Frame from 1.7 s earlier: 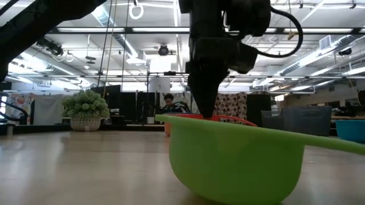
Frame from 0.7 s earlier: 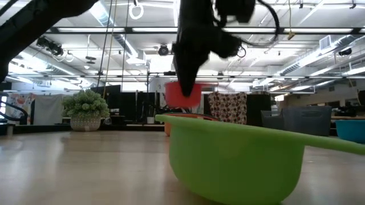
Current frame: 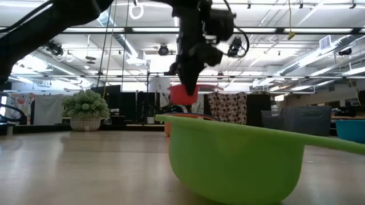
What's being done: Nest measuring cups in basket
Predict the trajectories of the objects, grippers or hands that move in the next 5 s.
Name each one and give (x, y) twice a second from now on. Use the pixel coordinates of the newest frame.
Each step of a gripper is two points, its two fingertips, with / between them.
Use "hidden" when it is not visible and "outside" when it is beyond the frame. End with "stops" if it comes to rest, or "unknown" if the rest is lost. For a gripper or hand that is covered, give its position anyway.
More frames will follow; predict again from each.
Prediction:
red measuring cup: (187, 93) (187, 107) (187, 119) stops
robot's left gripper: (188, 97)/(188, 97) (180, 116)/(181, 116) (189, 97)/(192, 96) (172, 36)/(176, 32) outside outside outside stops
robot's right gripper: outside outside outside outside outside outside/(308, 8) (337, 57)/(339, 61) (333, 98)/(336, 99) (339, 109)/(341, 109) (354, 120)/(357, 119) (346, 128)/(349, 127)

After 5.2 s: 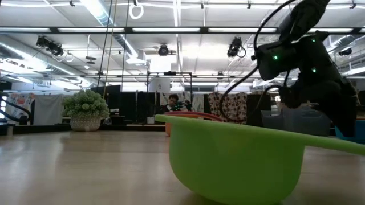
blue measuring cup: (356, 131) (328, 117) (272, 71) (215, 61) (186, 82) (188, 95) (189, 102) (188, 113) (188, 117) stops
robot's right gripper: (353, 139)/(356, 137) (344, 137)/(344, 137) (266, 74)/(266, 74) (209, 63)/(209, 64) (183, 85)/(182, 86) (186, 105)/(186, 105) (188, 103)/(187, 103) (188, 103)/(186, 104) (192, 93)/(190, 95) (203, 32)/(202, 33) outside

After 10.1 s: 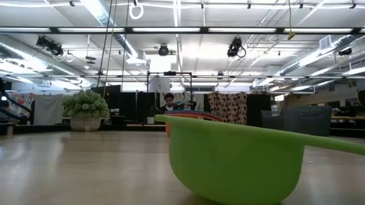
yellow measuring cup: hidden hidden hidden (250, 67) (213, 65) (198, 78) (195, 89) (189, 91) (187, 96) (190, 107) (191, 115)
robot's right gripper: outside outside outside (230, 74)/(230, 74) (206, 75)/(206, 75) (186, 87)/(186, 87) (185, 93)/(184, 93) (173, 92)/(172, 92) (173, 100)/(172, 100) (181, 109)/(178, 109) (175, 105)/(172, 104)

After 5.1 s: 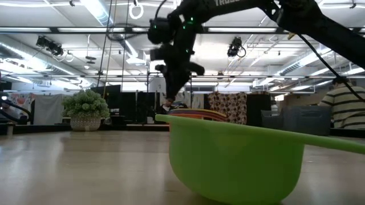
green measuring cup: (241, 158) (241, 158) (241, 158) (241, 158) (241, 158) (241, 158) (245, 159) (250, 160) (250, 159) (261, 140) (235, 60)
robot's left gripper: outside outside outside outside (135, 32)/(135, 10) (154, 92)/(156, 72) (178, 139)/(194, 116) (199, 165)/(219, 144) (208, 160)/(217, 151) (216, 155)/(218, 154) (217, 75)/(218, 73)
robot's right gripper: (170, 98)/(167, 97) (178, 25)/(177, 26) outside outside outside outside outside outside outside outside outside

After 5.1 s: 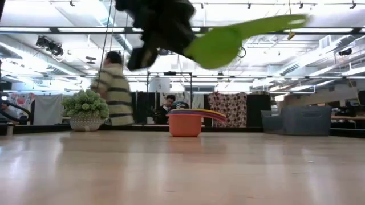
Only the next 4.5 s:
green measuring cup: (227, 42) (213, 60) (198, 79) (186, 95) (186, 101) (186, 106) (186, 113) stops
robot's left gripper: (201, 64)/(202, 63) (169, 56)/(170, 56) (168, 79)/(168, 79) (180, 100)/(180, 99) (178, 106)/(180, 104) (176, 107)/(178, 105) (175, 99)/(177, 97) (139, 50)/(140, 47) (26, 10)/(24, 3) outside

